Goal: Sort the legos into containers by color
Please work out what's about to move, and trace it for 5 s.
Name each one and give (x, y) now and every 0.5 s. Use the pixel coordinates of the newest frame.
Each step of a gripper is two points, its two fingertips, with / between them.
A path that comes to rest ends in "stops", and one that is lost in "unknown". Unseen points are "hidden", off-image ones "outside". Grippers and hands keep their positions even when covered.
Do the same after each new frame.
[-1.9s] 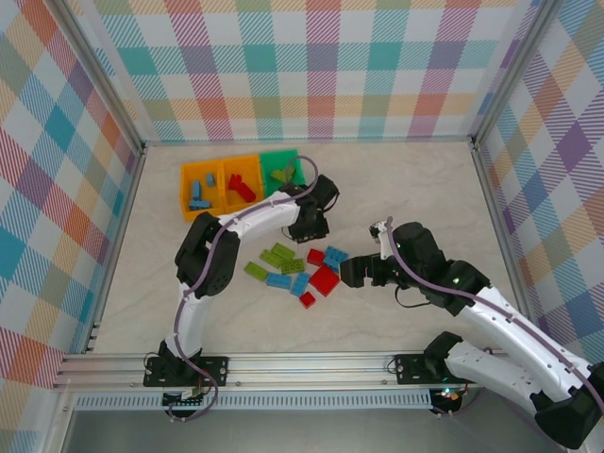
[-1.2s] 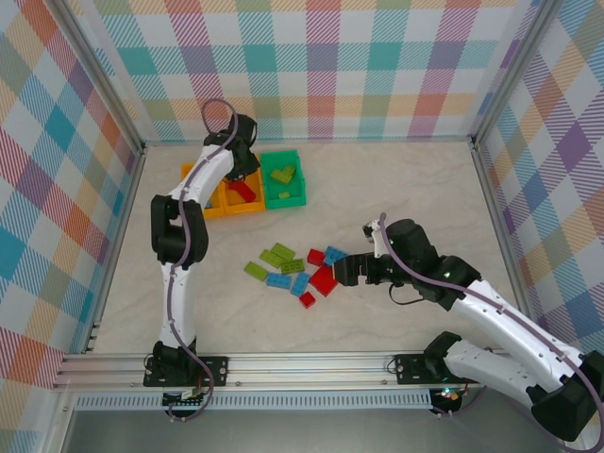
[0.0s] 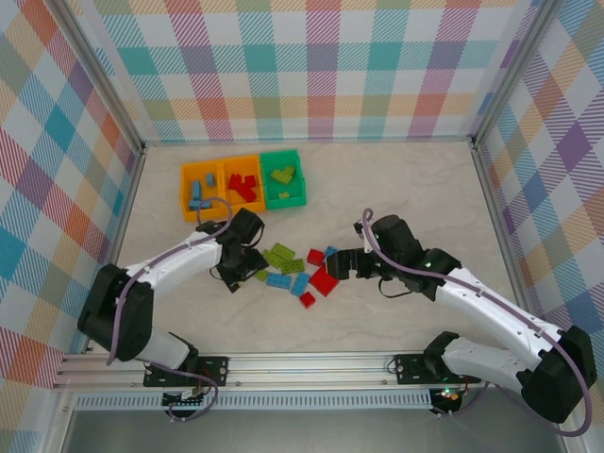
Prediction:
long green brick: (256, 271) (255, 272) (254, 275) hidden hidden (286, 191) stops
robot's left gripper: (241, 284)/(260, 271) (251, 282)/(266, 271) (249, 279)/(257, 273) (263, 203)/(271, 199) (274, 174)/(288, 167) (272, 170)/(287, 163) (255, 247)/(273, 242) (261, 287)/(283, 276) (261, 285)/(290, 279) (263, 283)/(290, 281) (267, 282)/(276, 281)
robot's right gripper: (329, 264)/(357, 259) (331, 261)/(359, 257) (320, 269)/(345, 263) (318, 269)/(342, 262) (326, 261)/(352, 255) (331, 256)/(359, 251) (325, 261)/(355, 256) stops

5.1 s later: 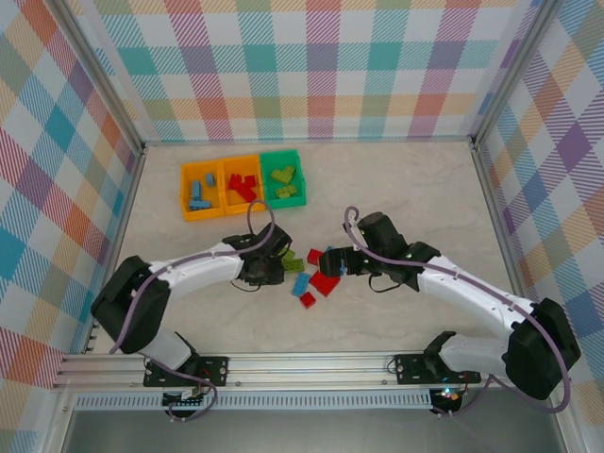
long green brick: (283, 252) (283, 252) (283, 252) (283, 252) (283, 252) hidden hidden hidden hidden hidden (275, 190)
robot's left gripper: (267, 277)/(276, 276) (207, 203)/(214, 198) (205, 190)/(217, 183) (194, 173)/(209, 164) (211, 222)/(238, 240) (236, 246)/(253, 280) (238, 245)/(254, 280) (239, 246)/(254, 281) (241, 246)/(255, 282) (241, 244)/(257, 278) (215, 226)/(245, 245)
robot's right gripper: (322, 264)/(350, 259) (310, 261)/(333, 254) (319, 260)/(343, 253) (309, 255)/(335, 249) (275, 244)/(299, 232) (276, 257)/(293, 246) (280, 256)/(293, 247) (284, 248)/(294, 241) (290, 247)/(297, 243) (277, 202)/(284, 199) (270, 177)/(283, 172)

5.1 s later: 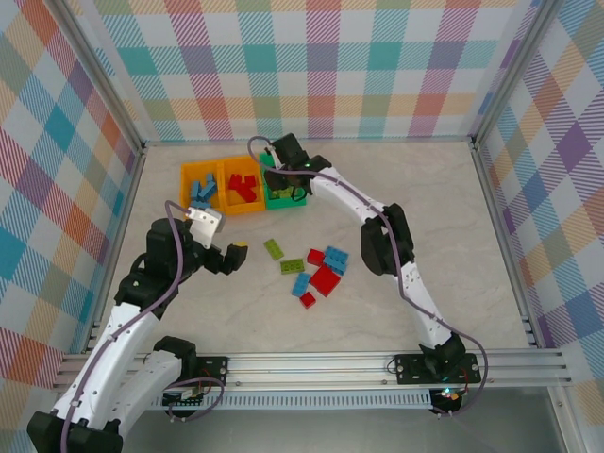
square red brick: (316, 257) (316, 257) (316, 257) (315, 257) (314, 258) (308, 260) (308, 260) hidden hidden (248, 189) (248, 189)
robot's left gripper: (212, 226)/(244, 243) (217, 224)/(248, 235) (283, 244)/(311, 250) (305, 248)/(328, 253) (306, 250)/(325, 255) (299, 252)/(315, 257) (300, 252)/(313, 255) (270, 199)/(284, 199) (230, 170)/(248, 164) (242, 166)/(266, 164) (268, 226)/(291, 238)
robot's right gripper: (271, 178)/(284, 173) (299, 201)/(318, 190) (335, 246)/(365, 233) (338, 252)/(369, 242) (340, 251)/(371, 242) (339, 252)/(370, 242) (332, 261)/(360, 252) (329, 260)/(357, 252) stops

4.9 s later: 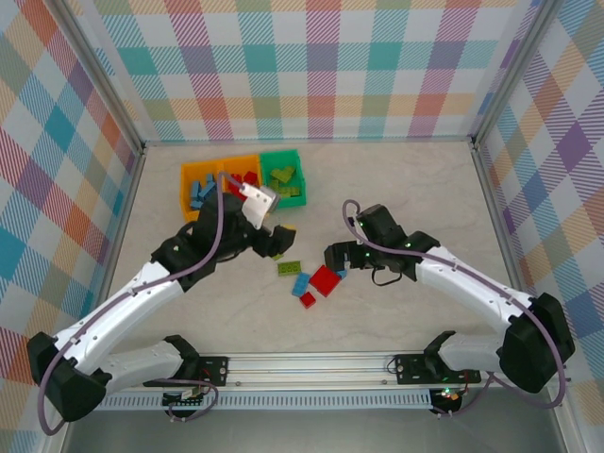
long green brick: (289, 268) (289, 268) (289, 268) (297, 287) (305, 306) (313, 326) (314, 327) (319, 307) hidden (282, 172) (282, 172)
long blue brick: (300, 284) (300, 284) (300, 284) (295, 315) (291, 346) (286, 377) (286, 377) (286, 377) (286, 377) (286, 377) hidden
small red brick: (307, 300) (307, 300) (307, 300) (316, 313) (324, 325) (333, 338) stops
long red brick: (328, 277) (328, 277) (328, 277) (341, 283) (353, 290) (365, 296) stops
robot's left gripper: (270, 212)/(293, 228) (247, 238)/(274, 242) (231, 254)/(251, 290) (238, 269)/(248, 308) (238, 270)/(248, 309) (241, 268)/(251, 307) (251, 276)/(257, 316) (251, 276)/(257, 316) (240, 256)/(257, 292) (265, 282)/(269, 322) (299, 335)/(299, 376)
robot's right gripper: (330, 258)/(360, 253) (303, 256)/(331, 248) (274, 262)/(304, 252) (276, 267)/(296, 260) (278, 259)/(299, 252) (296, 294)/(320, 279) (307, 319)/(320, 310) (310, 300)/(316, 297) (280, 176)/(290, 173) (285, 184)/(314, 172) (308, 202)/(338, 189)

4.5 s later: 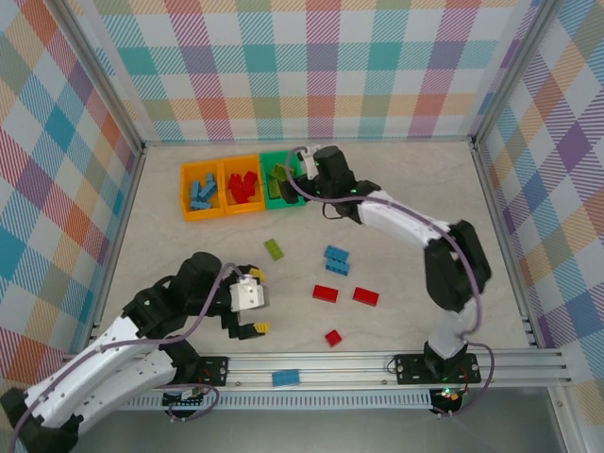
long blue brick: (286, 377) hidden hidden hidden hidden hidden (211, 191) stops
robot's left gripper: (265, 283)/(269, 323) (299, 336)/(299, 376) (289, 350)/(300, 388) (281, 352)/(284, 360) (258, 286)/(266, 289) (204, 198)/(211, 195) (192, 173)/(212, 165) (225, 207)/(250, 222) (223, 252)/(245, 284) (231, 256)/(249, 291) (234, 257)/(251, 292)
robot's right gripper: (286, 184)/(315, 172) (308, 202)/(338, 190) (315, 206)/(345, 193) (321, 209)/(352, 195) (323, 213)/(353, 199) (322, 216)/(352, 205) (326, 234)/(356, 226) (274, 250)/(302, 240) (270, 247)/(286, 240) (269, 248)/(284, 241) (271, 245)/(279, 241)

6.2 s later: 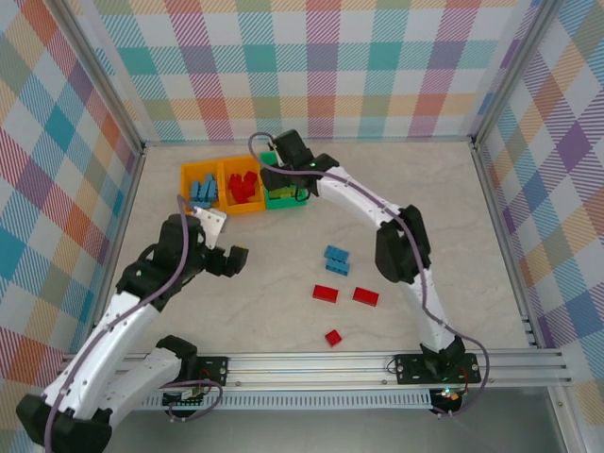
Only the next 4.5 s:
long red brick: (326, 293) (326, 293) (326, 293) (326, 293) (326, 293) (326, 293) (326, 293) (326, 293) (325, 296) (298, 260)
studded blue brick: (336, 254) (336, 254) hidden hidden hidden hidden hidden hidden (203, 192) (203, 192)
robot's left gripper: (207, 235)/(241, 249) (265, 245)/(299, 249) (320, 244)/(351, 255) (324, 247)/(341, 254) (280, 207)/(299, 208) (198, 180)/(215, 172) (194, 173)/(219, 161) (249, 203)/(278, 226) (253, 267)/(256, 308) (248, 258)/(254, 299)
robot's right gripper: (269, 176)/(294, 165) (323, 226)/(355, 215) (361, 268)/(394, 266) (358, 274)/(391, 273) (351, 270)/(383, 270) (344, 269)/(375, 270) (342, 272)/(374, 272) (317, 278)/(347, 271) (316, 301)/(333, 291) (296, 266)/(303, 263)

